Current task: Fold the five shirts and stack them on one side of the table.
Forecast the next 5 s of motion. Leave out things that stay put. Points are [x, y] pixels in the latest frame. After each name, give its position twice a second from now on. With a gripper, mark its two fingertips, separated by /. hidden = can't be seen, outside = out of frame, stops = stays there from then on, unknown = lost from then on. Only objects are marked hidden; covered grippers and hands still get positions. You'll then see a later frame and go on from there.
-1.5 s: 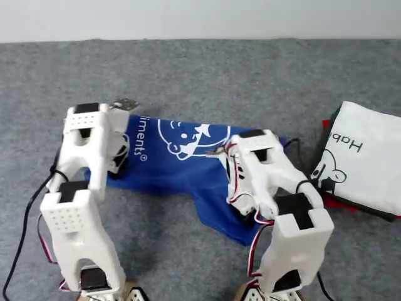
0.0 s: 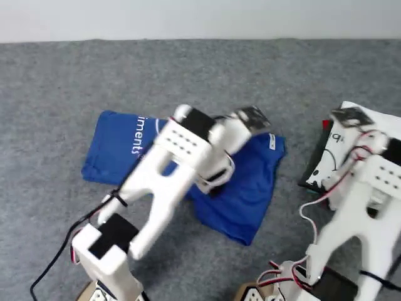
blue printed shirt: [191, 164] [191, 164] [191, 164] [190, 162] [187, 159] [186, 158] [184, 157] stops
left gripper: [207, 190]/[214, 194] [214, 214]/[219, 219] [220, 238]/[225, 244] [224, 217]/[227, 220] [223, 201]/[226, 204] [216, 188]/[220, 192] [208, 175]/[213, 179] [201, 162]/[206, 166] [227, 181]/[231, 186] [199, 172]/[206, 177] [199, 169]/[206, 173]
right gripper: [332, 204]/[338, 199] [345, 210]/[352, 206] [358, 216]/[365, 213] [358, 216]/[365, 213] [358, 216]/[365, 213] [358, 216]/[365, 213] [358, 216]/[365, 213] [358, 216]/[365, 213] [357, 218]/[363, 214] [353, 220]/[359, 216] [353, 220]/[359, 216]

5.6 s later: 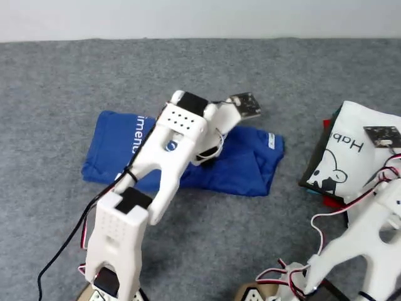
left gripper: [199, 166]/[206, 169] [196, 163]/[203, 166] [185, 147]/[192, 150] [132, 140]/[139, 143] [95, 140]/[101, 142] [90, 140]/[96, 142] [88, 144]/[98, 147] [86, 151]/[102, 155] [89, 153]/[105, 156] [97, 150]/[107, 152] [104, 147]/[109, 148]
right gripper: [353, 220]/[359, 216] [349, 220]/[356, 216] [321, 207]/[327, 203] [280, 188]/[287, 185] [265, 184]/[273, 181] [265, 175]/[272, 172] [267, 166]/[275, 165] [272, 165]/[279, 166] [277, 164]/[284, 167] [283, 164]/[290, 167] [288, 164]/[295, 167]

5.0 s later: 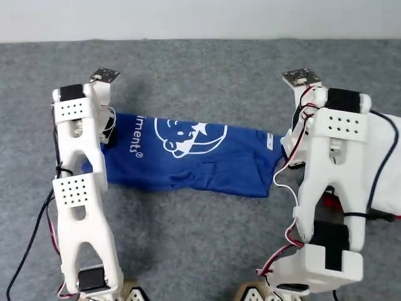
blue printed shirt: [182, 156] [185, 156] [189, 155] [207, 156] [221, 157] [227, 157] [226, 162] stops
left gripper: [104, 147]/[109, 148] [115, 138]/[120, 139] [126, 129]/[131, 131] [174, 135]/[179, 137] [217, 143]/[221, 145] [240, 144]/[246, 148] [228, 140]/[240, 147] [217, 151]/[226, 154] [246, 181]/[252, 187] [227, 155]/[233, 160] [182, 124]/[190, 127]
right gripper: [288, 164]/[295, 167] [302, 165]/[309, 168] [316, 167]/[322, 168] [319, 166]/[326, 167] [319, 166]/[326, 167] [319, 166]/[326, 167] [319, 166]/[326, 167] [321, 167]/[328, 168] [331, 170]/[337, 171] [328, 167]/[334, 168] [288, 147]/[295, 149]

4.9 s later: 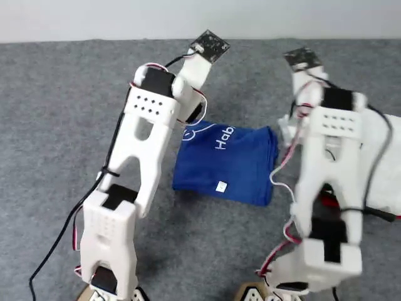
blue printed shirt: [226, 162] [228, 163] [229, 163] [230, 163] [230, 163] [230, 163] [230, 163] [230, 163] [233, 161] [242, 153] [249, 145]
left gripper: [182, 124]/[189, 127] [184, 125]/[192, 128] [187, 126]/[194, 129] [190, 128]/[197, 131] [186, 130]/[193, 133] [148, 121]/[156, 123] [105, 107]/[112, 109] [73, 119]/[81, 120] [64, 121]/[71, 121] stops
right gripper: [289, 147]/[296, 149] [284, 148]/[291, 149] [278, 148]/[285, 149] [275, 148]/[282, 149] [278, 149]/[285, 150] [271, 148]/[278, 149] [267, 151]/[276, 151] [263, 160]/[276, 160] [261, 163]/[268, 163] [269, 149]/[275, 147] [274, 135]/[278, 131]

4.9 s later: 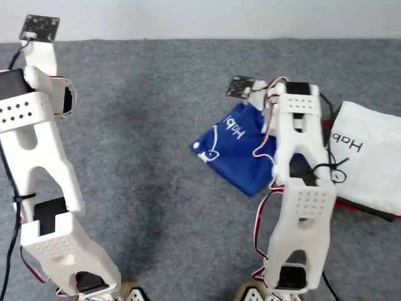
blue printed shirt: [249, 145] [246, 142] [246, 142] [245, 141] [244, 139] [253, 131] [294, 120] [331, 121] [347, 137] [363, 152] [363, 152]
left gripper: [61, 122]/[68, 122] [61, 122]/[68, 122] [61, 122]/[68, 122] [51, 125]/[59, 126] [44, 128]/[51, 128] [42, 127]/[50, 127] [41, 127]/[48, 127] [41, 127]/[49, 127] [42, 128]/[50, 128] stops
right gripper: [276, 138]/[280, 134] [266, 124]/[272, 118] [254, 127]/[271, 127] [244, 137]/[264, 141] [238, 143]/[257, 149] [254, 135]/[260, 136] [293, 120]/[298, 121] [332, 124]/[337, 125] [359, 134]/[364, 136] [385, 144]/[391, 147] [387, 168]/[398, 174]

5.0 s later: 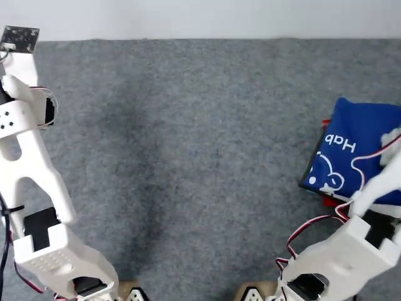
left gripper: [44, 130]/[51, 130] [44, 130]/[51, 130] [53, 127]/[60, 128] [58, 135]/[65, 135] [56, 156]/[63, 156] [57, 164]/[64, 164] [63, 172]/[70, 171] [73, 182]/[81, 180] [86, 189]/[94, 188] [99, 196]/[107, 196] [114, 203]/[121, 203]
right gripper: [387, 168]/[398, 174] [390, 169]/[400, 176] [392, 160]/[400, 165] [388, 155]/[395, 158] [377, 155]/[384, 157] [343, 173]/[350, 175] [314, 200]/[320, 202] [298, 213]/[305, 214] [284, 219]/[291, 219] [269, 224]/[276, 224] [267, 233]/[274, 232]

